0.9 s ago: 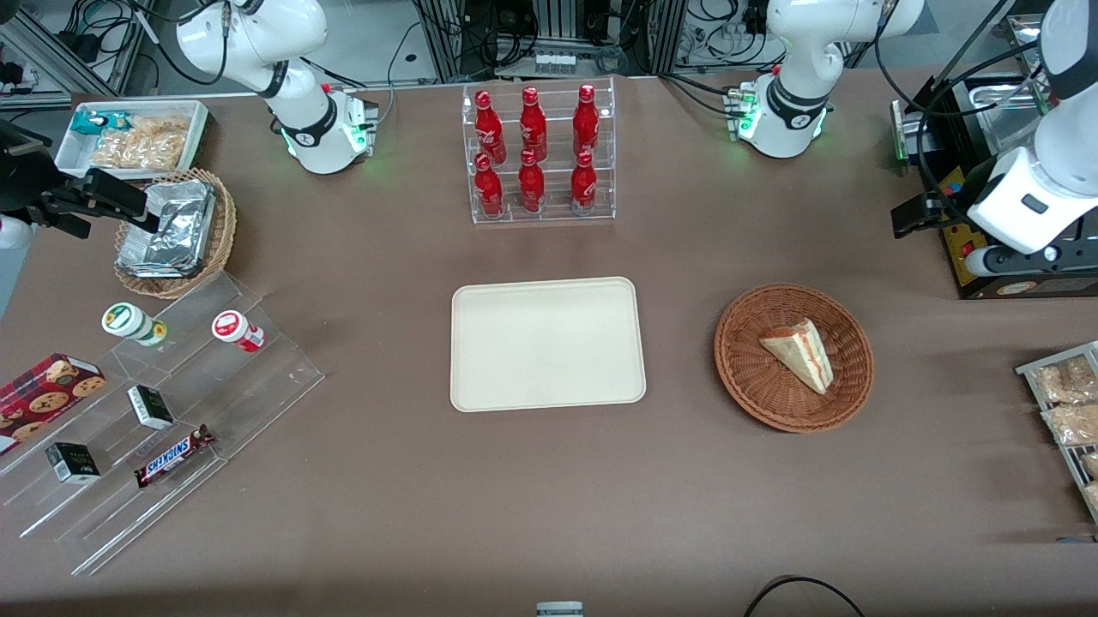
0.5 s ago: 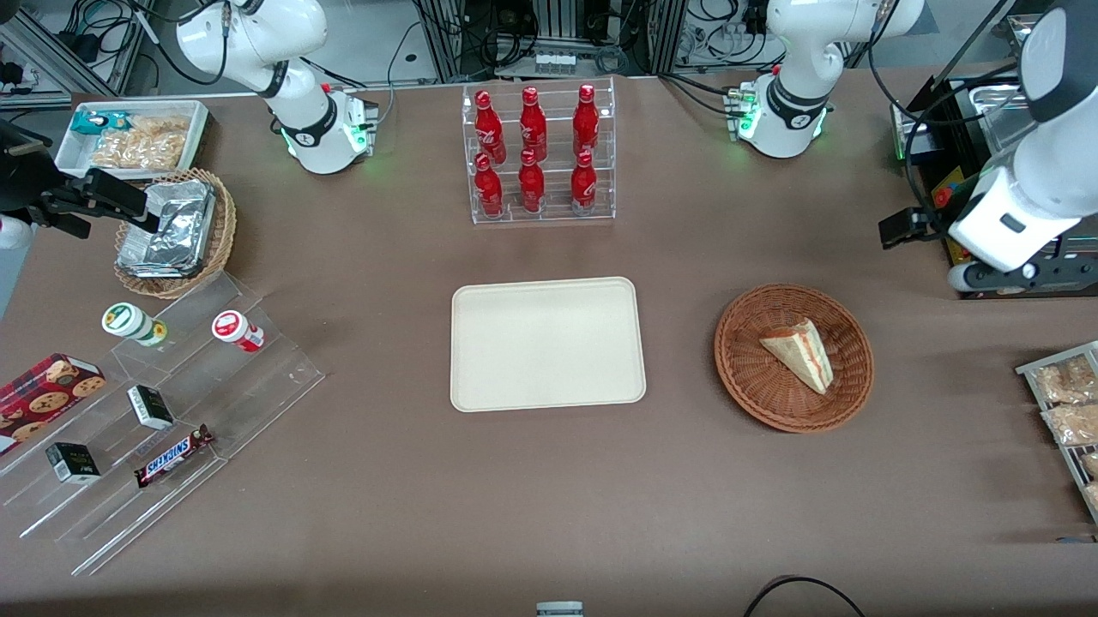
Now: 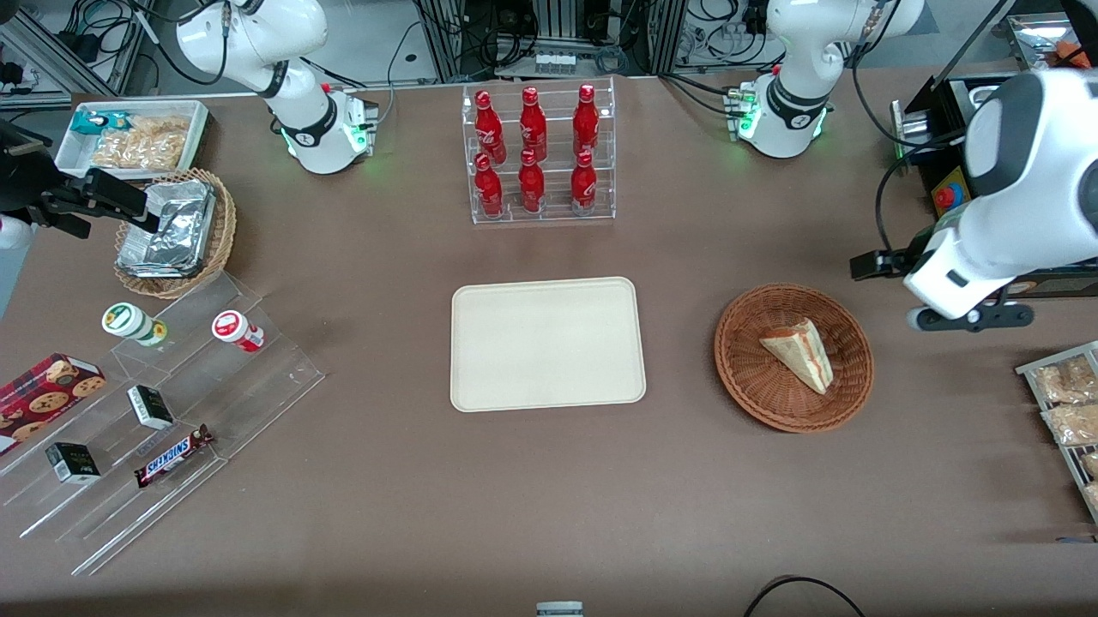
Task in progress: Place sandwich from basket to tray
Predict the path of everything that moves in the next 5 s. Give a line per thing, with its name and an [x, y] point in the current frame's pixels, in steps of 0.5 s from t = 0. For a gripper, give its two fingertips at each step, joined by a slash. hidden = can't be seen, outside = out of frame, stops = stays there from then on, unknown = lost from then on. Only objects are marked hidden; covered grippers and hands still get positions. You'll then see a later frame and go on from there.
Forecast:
triangular wrapped sandwich: [799, 353] [799, 353] [799, 353] [799, 353] [799, 353] [798, 350] [790, 326] [730, 324] [651, 332] [606, 335] [576, 336]
gripper: [859, 275]/[921, 271] [825, 307]/[878, 296] [799, 331]/[837, 302] [791, 349]/[820, 315] [784, 351]/[808, 322] [791, 342]/[797, 335] [791, 314]/[797, 309] [733, 288]/[739, 284] [642, 300]/[649, 298] [587, 313]/[594, 311] [550, 309]/[557, 308]

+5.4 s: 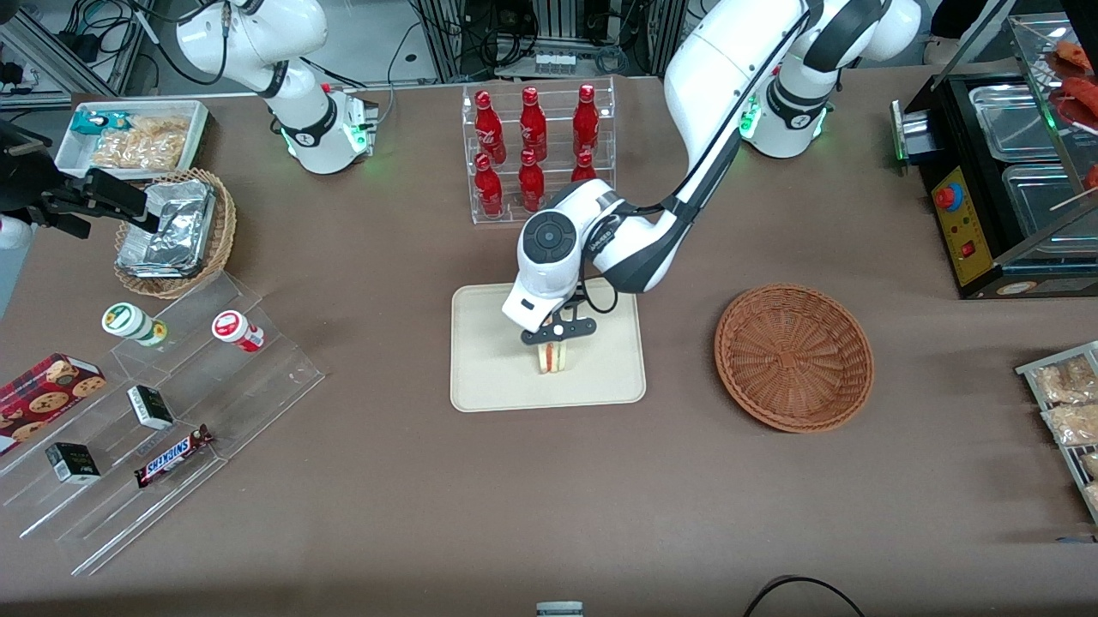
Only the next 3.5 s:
gripper: [547, 314]/[553, 313] [536, 319]/[564, 313] [523, 312]/[570, 304] [572, 297]/[623, 288] [653, 298]/[706, 284] [738, 280]/[795, 269] [836, 237]/[900, 234] [873, 226]/[939, 227]

